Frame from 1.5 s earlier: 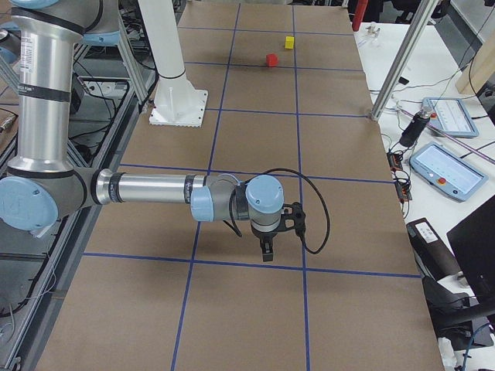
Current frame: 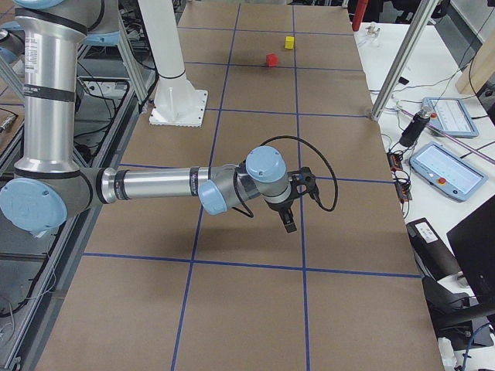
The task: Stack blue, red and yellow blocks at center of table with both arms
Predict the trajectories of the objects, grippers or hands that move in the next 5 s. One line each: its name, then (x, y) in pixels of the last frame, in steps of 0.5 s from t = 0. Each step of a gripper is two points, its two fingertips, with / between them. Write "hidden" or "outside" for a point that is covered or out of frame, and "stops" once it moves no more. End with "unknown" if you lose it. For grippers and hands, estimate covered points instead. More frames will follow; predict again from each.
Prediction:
blue block: hidden hidden hidden (243, 189) (243, 189) (248, 179) (258, 160) (265, 139) (271, 114) (269, 106) (267, 107)
robot's right gripper: (282, 201)/(291, 226) (269, 185)/(279, 207) (259, 175)/(261, 195) (249, 179)/(249, 197) (243, 183)/(243, 199) (242, 185)/(242, 194) (249, 171)/(250, 180) (266, 132)/(267, 140) (273, 106)/(274, 113) (266, 104)/(267, 110) (265, 101)/(266, 112)

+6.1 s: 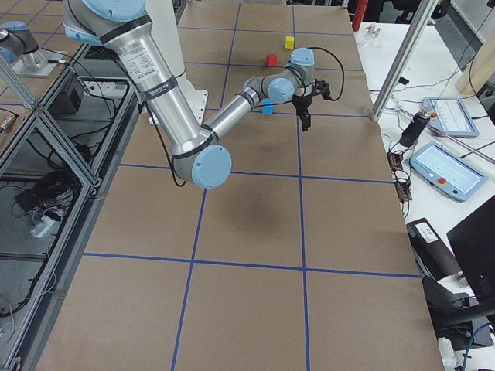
red block: (271, 60) (271, 60) (271, 60) (271, 60) (271, 60) (272, 60) (273, 59) (274, 64) (276, 81) (274, 92) (272, 99)
robot's left gripper: (291, 4)/(288, 8) (279, 36)/(278, 41) (270, 49)/(271, 56) (269, 52)/(270, 60) (271, 57)/(273, 65) (270, 60)/(271, 65) (273, 57)/(273, 63) (276, 69)/(276, 75) (275, 86)/(275, 93) (272, 97)/(271, 104) (271, 98)/(271, 105)
robot's right gripper: (299, 119)/(305, 133) (305, 155)/(316, 172) (299, 189)/(310, 211) (296, 199)/(306, 222) (296, 200)/(305, 223) (295, 201)/(305, 224) (285, 221)/(291, 246) (274, 238)/(280, 264) stops

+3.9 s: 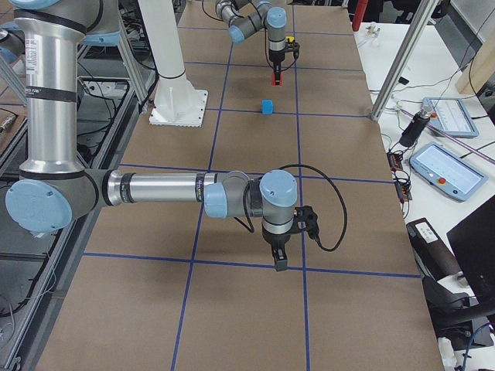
red block: (276, 79) (274, 89) (272, 99) (270, 99) stops
robot's left gripper: (276, 82)/(276, 89) (272, 95)/(271, 102) (271, 98)/(271, 105) (270, 97)/(270, 104) (266, 99)/(266, 106) (265, 99)/(265, 106) (266, 98)/(266, 105) (267, 96)/(267, 103) (270, 79)/(269, 90) (282, 48)/(278, 58) (290, 27)/(285, 36)

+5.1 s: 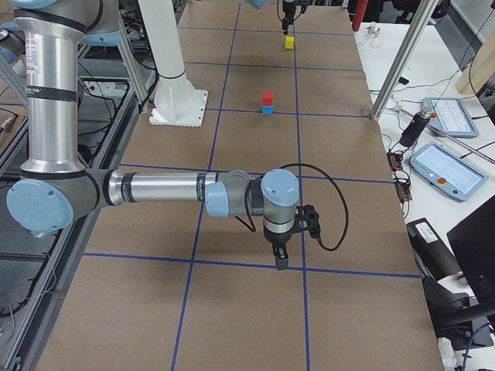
yellow block: (289, 43) (289, 43) (289, 42) (290, 41) (290, 40) (288, 43) (286, 45) (277, 63) (268, 79) (268, 84) (267, 86)
robot's left gripper: (290, 26)/(285, 35) (292, 31)/(288, 40) (292, 35)/(288, 43) (292, 37)/(287, 45) (291, 37)/(289, 42) (293, 30)/(291, 36) (283, 48)/(283, 54) (270, 68)/(271, 73) (267, 78)/(268, 84) (266, 83)/(267, 90) (264, 86)/(265, 93)

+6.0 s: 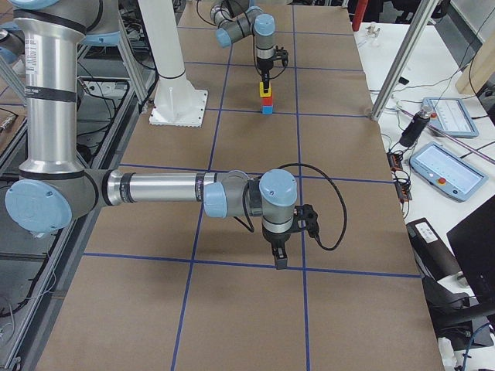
robot's left gripper: (264, 87)/(265, 94) (265, 88)/(265, 95) (266, 84)/(266, 95) (272, 68)/(271, 79) (280, 28)/(275, 37) (279, 1)/(275, 11) outside/(273, 5) outside/(272, 5) outside/(270, 6) outside outside
robot's right gripper: (273, 238)/(279, 264) (273, 238)/(279, 264) (274, 238)/(279, 264) (272, 240)/(278, 266) (266, 246)/(270, 273) stops

